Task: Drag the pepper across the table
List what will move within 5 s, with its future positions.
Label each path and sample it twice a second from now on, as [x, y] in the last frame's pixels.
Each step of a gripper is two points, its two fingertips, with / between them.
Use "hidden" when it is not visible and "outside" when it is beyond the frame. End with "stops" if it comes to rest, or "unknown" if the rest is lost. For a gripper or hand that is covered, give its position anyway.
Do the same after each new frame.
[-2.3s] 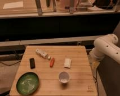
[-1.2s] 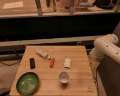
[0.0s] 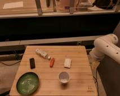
robot's right gripper: [92, 69]/[89, 56] [92, 69]/[89, 56] [92, 69]/[89, 56] [92, 69]/[89, 56] [92, 69]/[89, 56] [92, 69]/[89, 56] [92, 69]/[89, 56] [92, 69]/[89, 56] [92, 69]/[88, 56] [85, 67]/[81, 54] [80, 65]/[74, 53]

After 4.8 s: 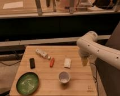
robot's right gripper: [82, 66]/[77, 53] [77, 64]/[70, 53] [73, 63]/[65, 52] [70, 62]/[60, 52] [67, 62]/[57, 53] [65, 63]/[55, 55] [63, 63]/[53, 56] [61, 64]/[51, 57] [60, 65]/[50, 59] [60, 65]/[50, 60] [59, 65]/[49, 60]

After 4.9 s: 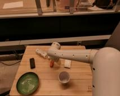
robot's right gripper: [59, 65]/[49, 60] [57, 65]/[47, 60] [56, 65]/[47, 59] [57, 65]/[47, 59] [57, 65]/[47, 59] [57, 65]/[47, 59] [57, 65]/[47, 59] [57, 65]/[47, 60] [57, 65]/[47, 60] [56, 65]/[47, 60] [54, 64]/[49, 61]

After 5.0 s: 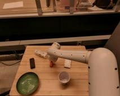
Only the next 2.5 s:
robot's right gripper: [54, 64]/[49, 61] [52, 63]/[51, 63] [52, 63]/[51, 63] stops

